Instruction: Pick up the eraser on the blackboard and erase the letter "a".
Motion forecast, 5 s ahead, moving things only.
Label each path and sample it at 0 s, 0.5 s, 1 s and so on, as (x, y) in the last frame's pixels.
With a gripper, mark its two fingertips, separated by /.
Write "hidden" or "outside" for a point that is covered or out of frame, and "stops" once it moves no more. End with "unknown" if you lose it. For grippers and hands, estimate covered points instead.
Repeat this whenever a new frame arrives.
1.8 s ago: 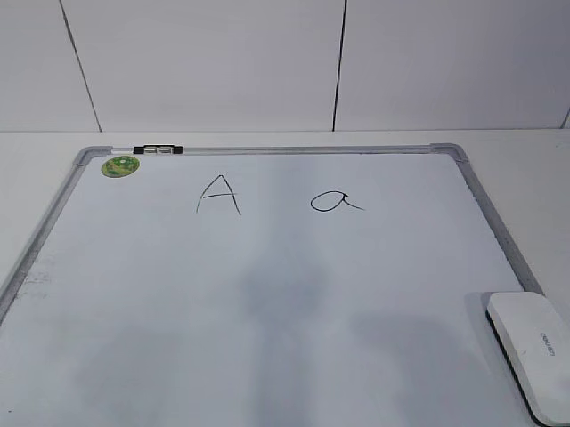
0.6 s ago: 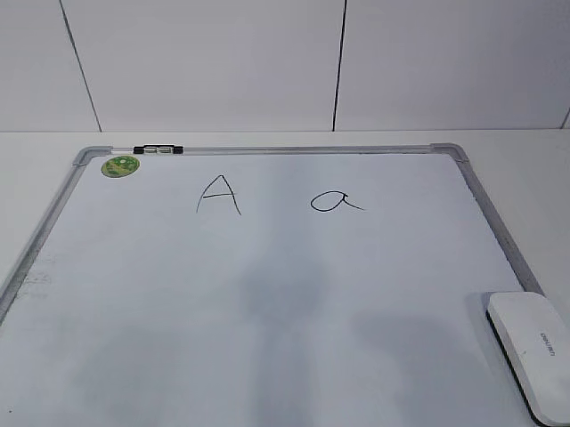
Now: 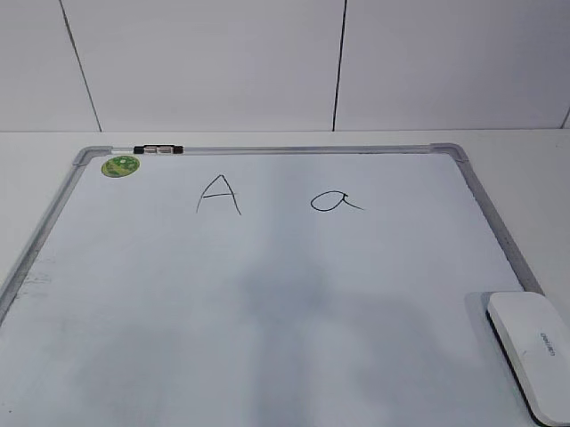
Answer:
right gripper: outside outside outside outside outside outside (537, 357)/(568, 354) (528, 358)/(568, 355) (522, 345)/(568, 342) (516, 352)/(568, 348) (511, 358)/(568, 353)

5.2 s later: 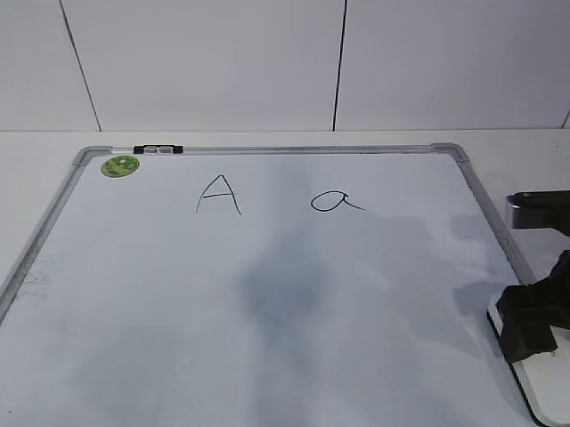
white board eraser: (540, 356) (540, 356) (540, 356) (547, 344) (557, 328) (567, 311) (568, 306) (568, 318) (568, 317) (568, 313) (568, 309)

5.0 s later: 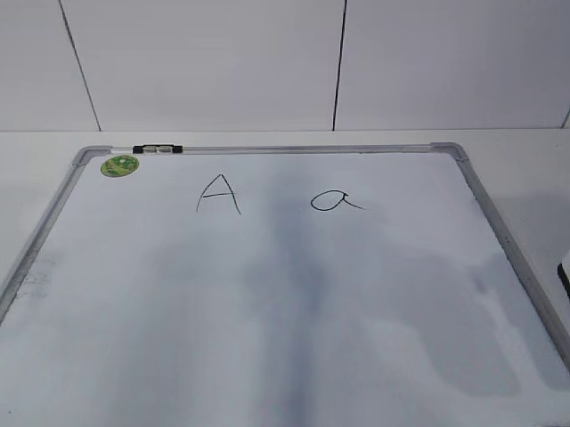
left gripper: outside outside outside (4, 249)/(1, 251) (9, 256)/(5, 257) (15, 263)/(8, 263) (18, 270)/(10, 270) (13, 270)/(5, 271) (17, 271)/(9, 271) (20, 272)/(12, 273) (20, 274)/(11, 276)

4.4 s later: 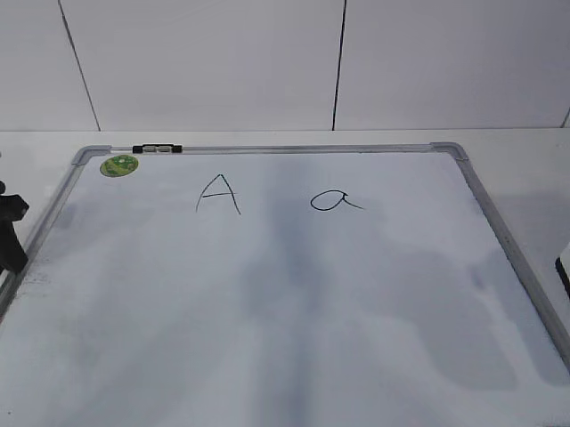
white board eraser: (568, 302) (568, 302) (568, 302) (568, 302) (568, 297) (555, 272) (513, 228) (440, 208) (389, 194) (362, 193) (343, 197)
right gripper: outside outside outside outside outside outside (470, 222)/(543, 209) (409, 208)/(470, 194) (362, 195)/(414, 180) (337, 194)/(386, 179) (317, 200)/(366, 183)

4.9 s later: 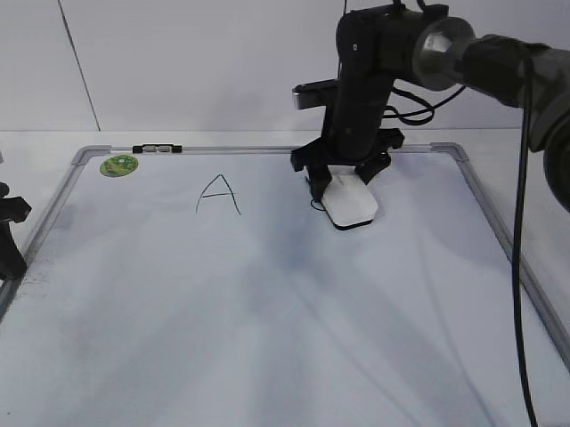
white board eraser: (342, 197) (346, 196) (350, 194) (337, 199) (302, 211) (342, 196) (373, 189) (395, 134) (458, 181) (521, 228) (513, 239)
right gripper: (316, 200)/(365, 183) (320, 199)/(369, 182) (325, 197)/(373, 180) (311, 203)/(359, 184) (276, 217)/(324, 193) (317, 201)/(365, 180) (348, 193)/(398, 174) (365, 134)/(422, 116) (424, 183)/(491, 165) (483, 232)/(560, 214) (477, 241)/(549, 228)

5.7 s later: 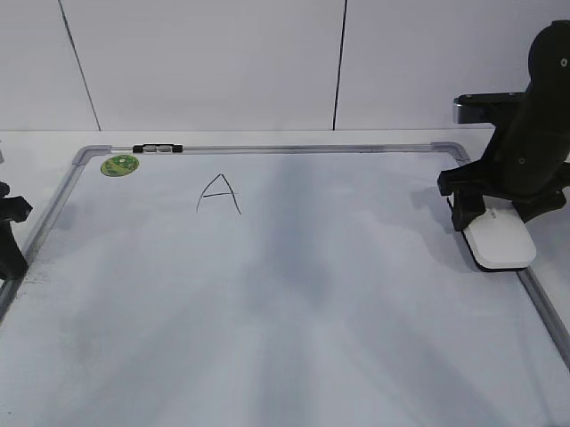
white board eraser: (490, 230) (488, 244) stops
left gripper: (20, 277)/(10, 278) (20, 277)/(10, 278) (20, 277)/(10, 278) (21, 276)/(10, 278) (24, 254)/(4, 258) (11, 201)/(0, 206) outside outside outside outside outside
right gripper: (458, 230)/(523, 221) (457, 247)/(520, 236) (453, 237)/(516, 227) (447, 189)/(508, 184) (468, 156)/(529, 147) (461, 157)/(521, 149) (461, 131)/(523, 126) (495, 92)/(561, 87) (524, 101)/(568, 98) outside outside

